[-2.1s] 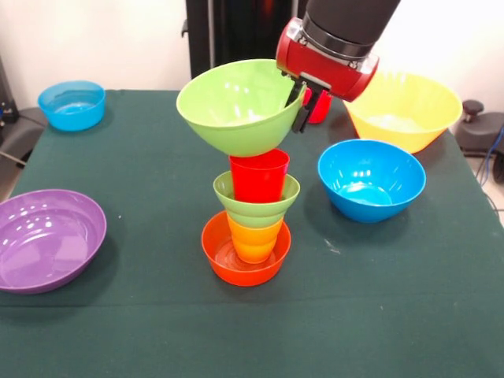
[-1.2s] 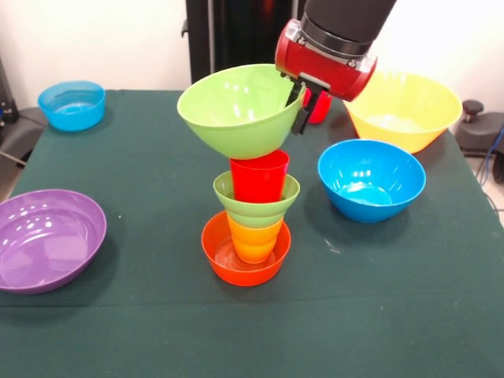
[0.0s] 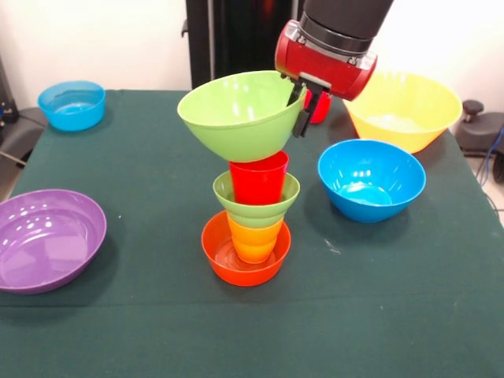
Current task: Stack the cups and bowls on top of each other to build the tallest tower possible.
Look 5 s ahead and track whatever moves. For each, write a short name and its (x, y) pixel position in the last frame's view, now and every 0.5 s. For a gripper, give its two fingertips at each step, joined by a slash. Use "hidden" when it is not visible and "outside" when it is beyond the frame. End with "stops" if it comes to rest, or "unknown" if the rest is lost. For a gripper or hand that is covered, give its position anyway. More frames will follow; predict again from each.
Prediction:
large green bowl: (242, 115) (242, 112) (246, 113) (247, 115) (247, 121) (245, 127) (239, 129) (234, 129) stops
gripper: (293, 134)/(293, 134) (294, 130)/(294, 130) (298, 131)/(298, 131) (297, 134)/(297, 134) (298, 138)/(298, 138) (297, 142)/(297, 142) (291, 144)/(291, 144) (283, 142)/(283, 142) stops

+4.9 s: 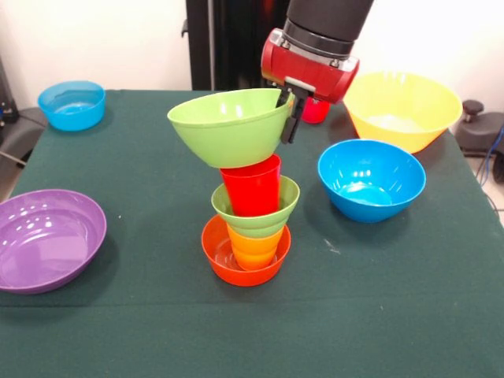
large green bowl: (231, 127) (232, 122) (235, 122) (242, 128) (248, 130) (249, 128) (249, 122) (248, 115) stops
red cup: (252, 189) (252, 190) (252, 190) (258, 194) (261, 196) (261, 195) (258, 192) stops
small green bowl: (255, 206) (255, 206) (255, 206) (261, 209) stops
gripper: (281, 140)/(281, 140) (282, 137)/(282, 137) (284, 139)/(284, 139) (292, 146)/(292, 146) (300, 150)/(300, 150) (299, 149)/(299, 149) (298, 144)/(298, 144) (297, 136)/(297, 136) stops

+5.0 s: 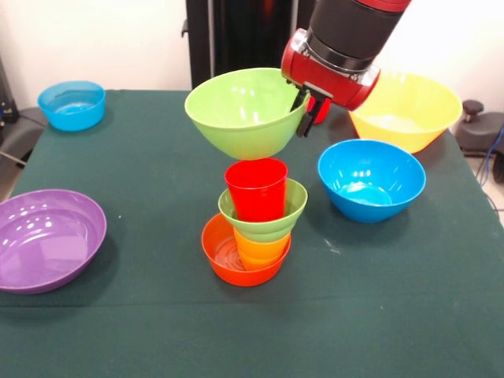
large green bowl: (247, 113) (247, 113) (247, 118) (250, 128) (250, 126) stops
gripper: (296, 134)/(296, 134) (297, 134)/(297, 134) (299, 139)/(299, 139) (303, 152)/(303, 152) (303, 150)/(303, 150) stops

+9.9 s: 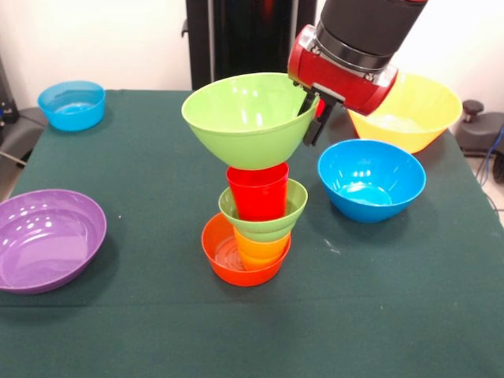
large green bowl: (250, 120) (250, 120) (250, 120) (250, 120) (250, 122) (251, 128) (248, 132) (246, 132) (246, 132) (246, 132) (257, 130)
gripper: (303, 142)/(303, 142) (303, 142)/(303, 142) (303, 142)/(303, 142) (303, 142)/(303, 142) (303, 144)/(303, 144) (303, 151)/(303, 151) (299, 153)/(299, 153) (297, 153)/(297, 153) (297, 154)/(297, 154) (297, 155)/(297, 155) (316, 163)/(284, 148)

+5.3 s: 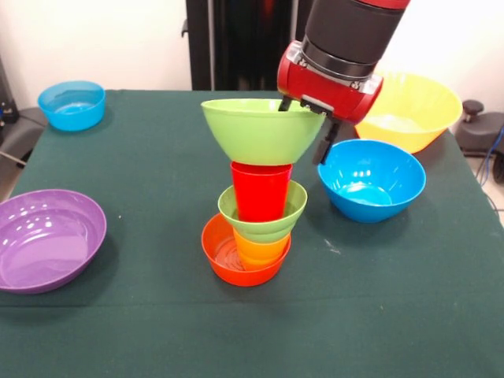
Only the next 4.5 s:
large green bowl: (263, 129) (275, 131) (281, 131) (264, 132) (244, 133) (245, 134) (245, 133) (245, 131) (247, 127) (249, 124)
gripper: (313, 162)/(282, 147) (306, 162)/(275, 147) (311, 164)/(280, 149) (307, 161)/(292, 154) (296, 156)/(296, 156) (297, 156)/(297, 156) (296, 156)/(296, 156) (296, 152)/(296, 152) (302, 148)/(302, 148) (305, 145)/(305, 145)

